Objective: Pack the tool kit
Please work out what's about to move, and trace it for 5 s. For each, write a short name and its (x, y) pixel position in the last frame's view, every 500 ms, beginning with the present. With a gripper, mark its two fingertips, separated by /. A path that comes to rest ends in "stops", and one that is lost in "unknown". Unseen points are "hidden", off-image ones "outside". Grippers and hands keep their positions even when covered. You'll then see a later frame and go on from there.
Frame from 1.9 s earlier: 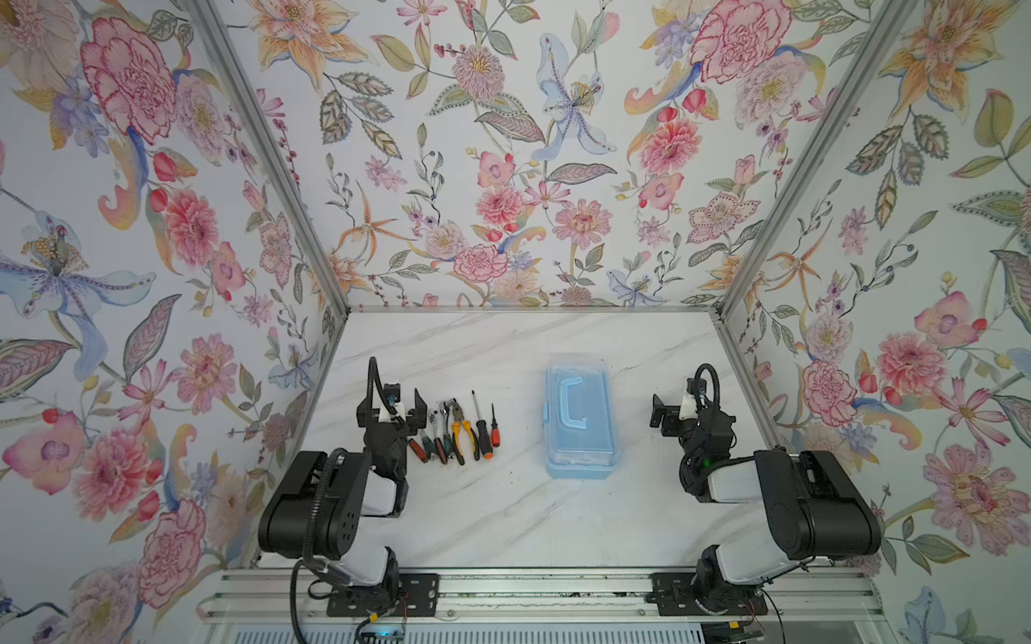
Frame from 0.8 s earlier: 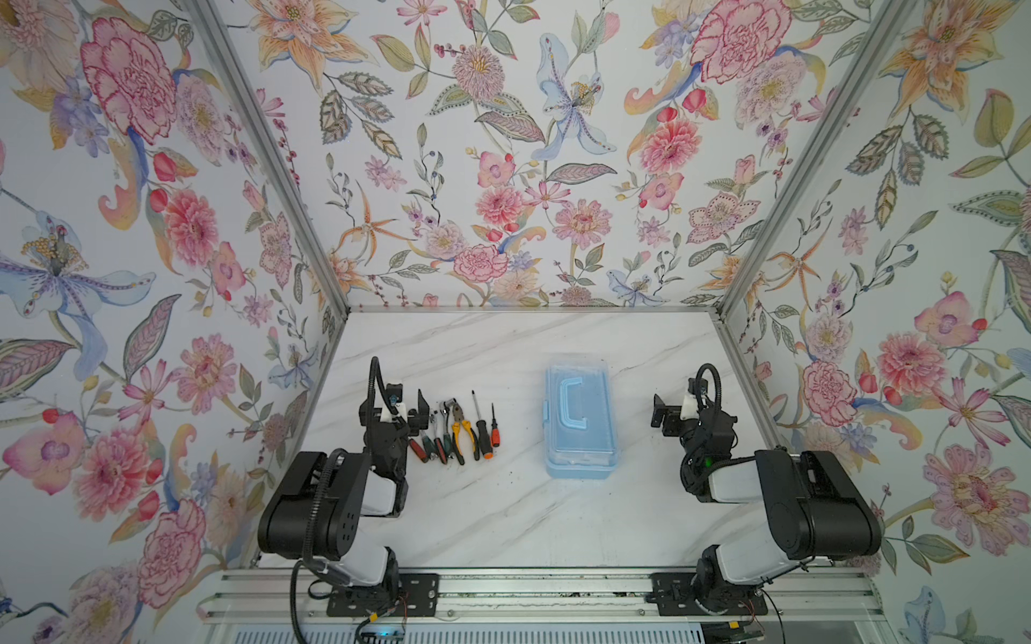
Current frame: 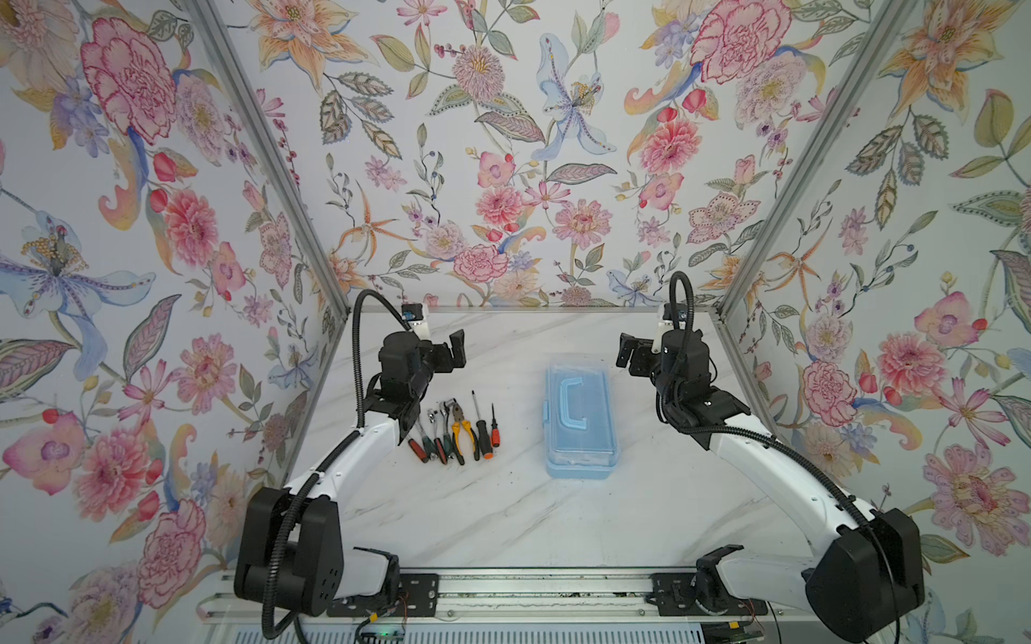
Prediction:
robot's left gripper: (424, 335)/(463, 333) (478, 371)/(512, 372) (506, 402)/(535, 403) (521, 404)/(549, 406) (519, 406)/(546, 407) (517, 405)/(547, 406) (527, 388)/(553, 388) (545, 405)/(556, 399) (552, 413)/(562, 405) (555, 413)/(562, 404) (547, 413)/(551, 401)
robot's right gripper: (623, 335)/(667, 339) (568, 369)/(587, 372) (552, 398)/(569, 402) (553, 403)/(569, 408) (544, 399)/(559, 405) (555, 402)/(558, 404) (570, 393)/(572, 396) stops

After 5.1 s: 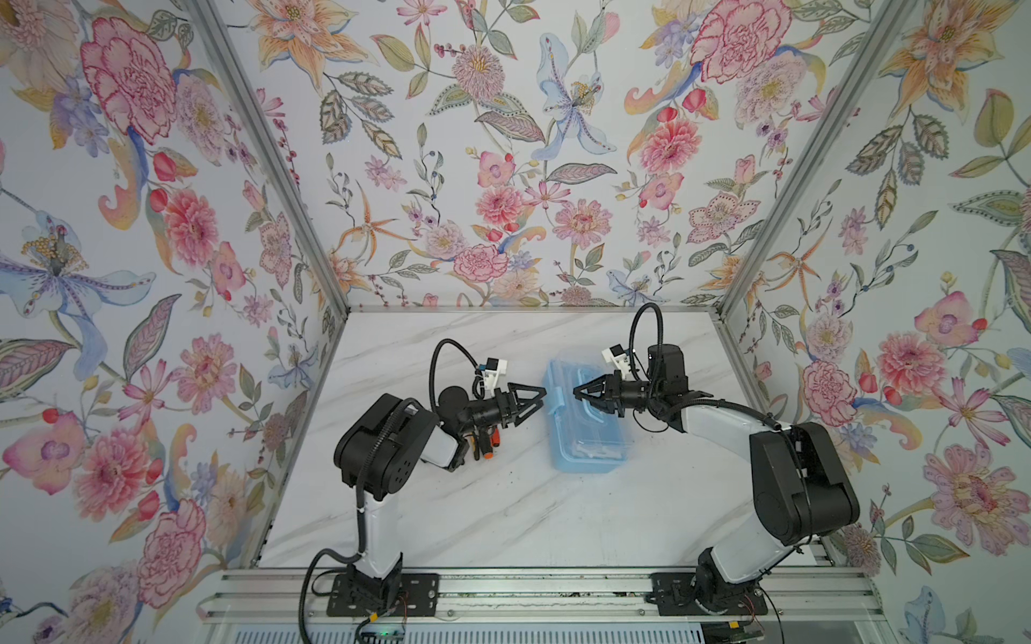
robot's left gripper: (541, 402)/(544, 391) (531, 400)/(534, 391) (530, 408)/(545, 401) (518, 410)/(540, 407) (519, 410)/(542, 407) (517, 409)/(541, 405) (513, 407)/(538, 403) (515, 399)/(540, 396) (530, 395)/(548, 392) (541, 382)/(548, 382) (545, 381)/(549, 381)
robot's right gripper: (575, 393)/(577, 396) (567, 395)/(570, 397) (571, 381)/(572, 385) (575, 383)/(576, 386) (586, 373)/(585, 376) (589, 368)/(588, 371) (589, 369)/(588, 373) (589, 371)/(587, 374) (588, 372)/(587, 376) (582, 367)/(583, 371) (591, 372)/(592, 375)

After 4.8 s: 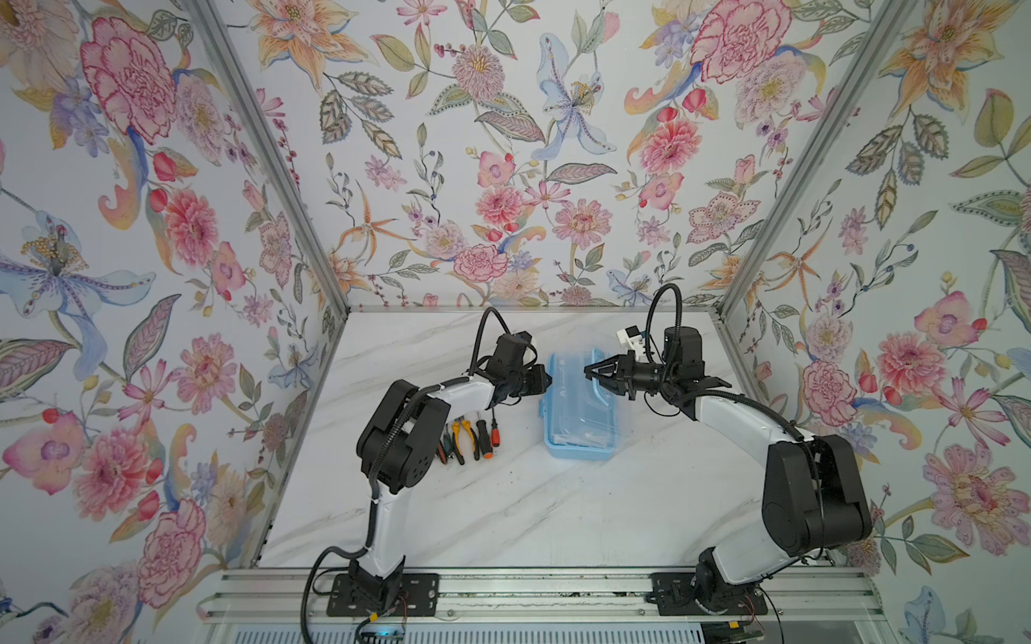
robot's left gripper: (545, 381)/(549, 380) (544, 384)/(547, 383) (534, 379)/(538, 378) (535, 378)/(538, 377) (519, 375)/(543, 371) (476, 363)/(511, 356) (414, 409)/(454, 396) (406, 428)/(443, 414) (397, 443)/(425, 431) (393, 446)/(414, 434) (394, 440)/(409, 431)
robot's right gripper: (586, 371)/(587, 374) (604, 375)/(607, 379) (643, 378)/(650, 382) (655, 345)/(667, 351) (626, 346)/(638, 349) (592, 375)/(602, 374) (579, 394)/(588, 393) (564, 415)/(574, 413) (555, 417)/(566, 416) stops

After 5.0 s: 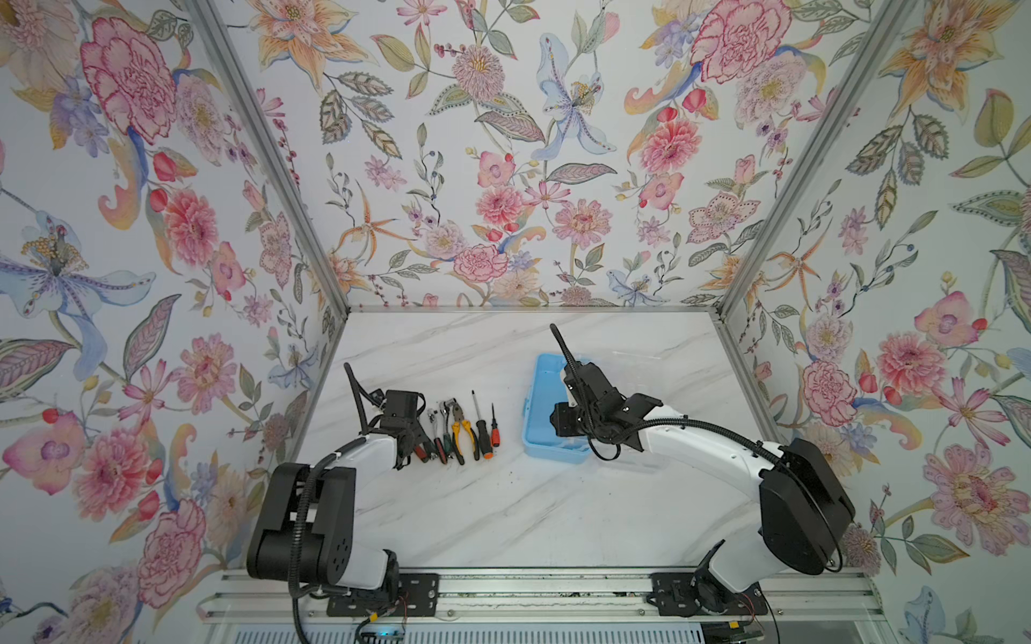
red-handled ratchet: (411, 440) (410, 440) (409, 441) (479, 389) (536, 392) (545, 407) stops
robot's left gripper: (393, 441)/(410, 431) (400, 437)/(409, 432) (403, 435)/(406, 433) (457, 356)/(462, 354) (541, 392)/(545, 391) (546, 396)/(550, 396) (544, 389)/(555, 388) (495, 358)/(512, 356) (421, 408)/(439, 401) (414, 426)/(426, 420) (415, 427)/(425, 422)
robot's right gripper: (551, 419)/(562, 418) (552, 420)/(563, 419) (553, 417)/(563, 417) (591, 392)/(602, 394) (605, 398)/(617, 401) (606, 402)/(618, 405) (605, 403)/(616, 406) (540, 365)/(559, 362) (514, 396)/(529, 392) stops

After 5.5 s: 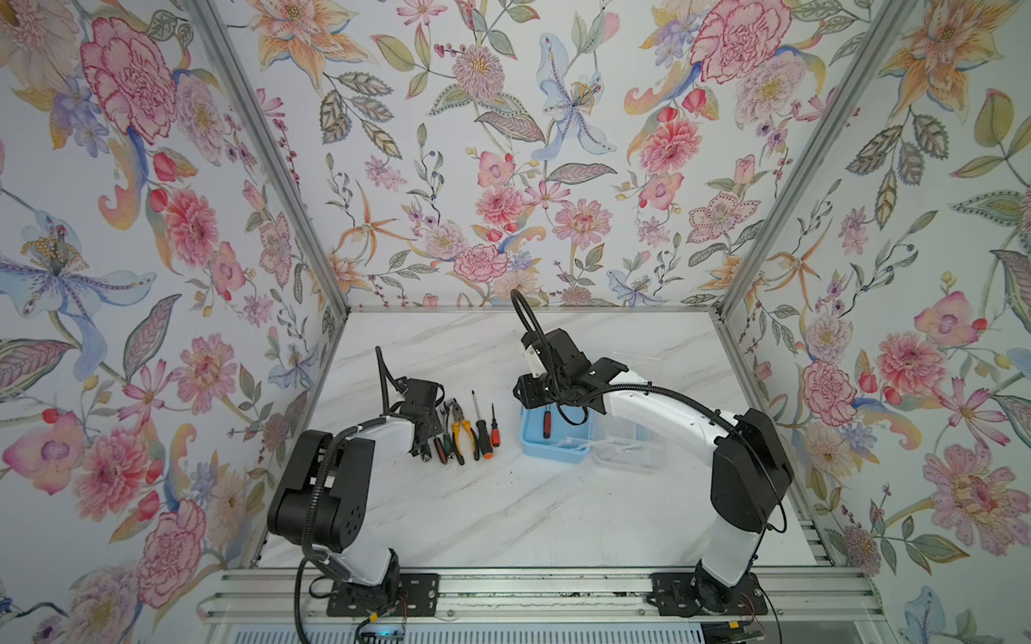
black-handled ratchet: (422, 436) (491, 412) (545, 395) (543, 403) stops
black and red wrench: (438, 438) (438, 438) (438, 438) hidden hidden (438, 438) (438, 438) (438, 438) (438, 438) (456, 422) (487, 394)
robot's left gripper: (416, 426)/(420, 424) (491, 340)/(495, 339) (548, 384)/(552, 384) (543, 392)/(547, 392) (543, 389)/(551, 389) (529, 357)/(543, 357) (466, 405)/(479, 403) (437, 427)/(449, 423) (429, 434)/(438, 431) (434, 426)/(438, 424) (433, 413)/(437, 411)
robot's right gripper: (514, 392)/(525, 390) (551, 379)/(561, 379) (579, 381)/(590, 382) (578, 380)/(588, 381) (576, 381)/(589, 382) (569, 364)/(582, 364) (517, 403)/(531, 398) stops

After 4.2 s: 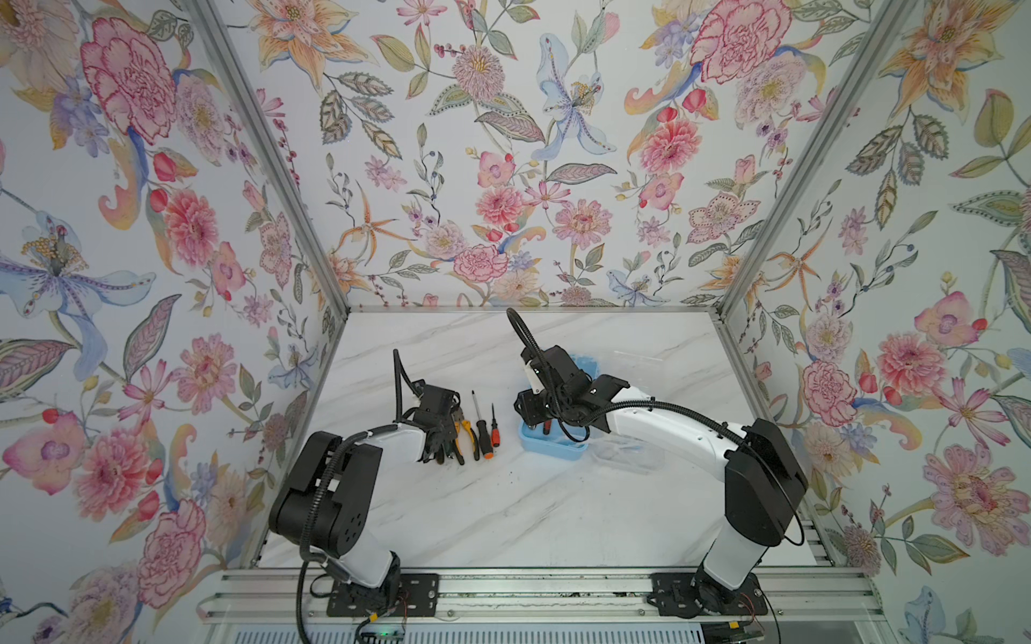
black and red wrench: (438, 438) (469, 411) (499, 383) (541, 380) (545, 403) (543, 412) stops
slim dark-handled wrench: (446, 428) (446, 428) (446, 428) (446, 428) (446, 428) hidden hidden (446, 428) (446, 428) (451, 424) (473, 401)
robot's left gripper: (432, 429)/(438, 426) (434, 425)/(438, 424) (445, 377)/(449, 376) (543, 368)/(548, 368) (547, 395)/(551, 395) (541, 391)/(553, 391) (484, 378)/(498, 376) (447, 403)/(461, 400) (439, 422)/(452, 418) stops
robot's right gripper: (515, 406)/(529, 401) (516, 405)/(530, 401) (533, 393)/(547, 392) (569, 376)/(583, 378) (571, 380)/(585, 383) (570, 381)/(585, 383) (538, 386)/(556, 384) (527, 402)/(544, 400) stops

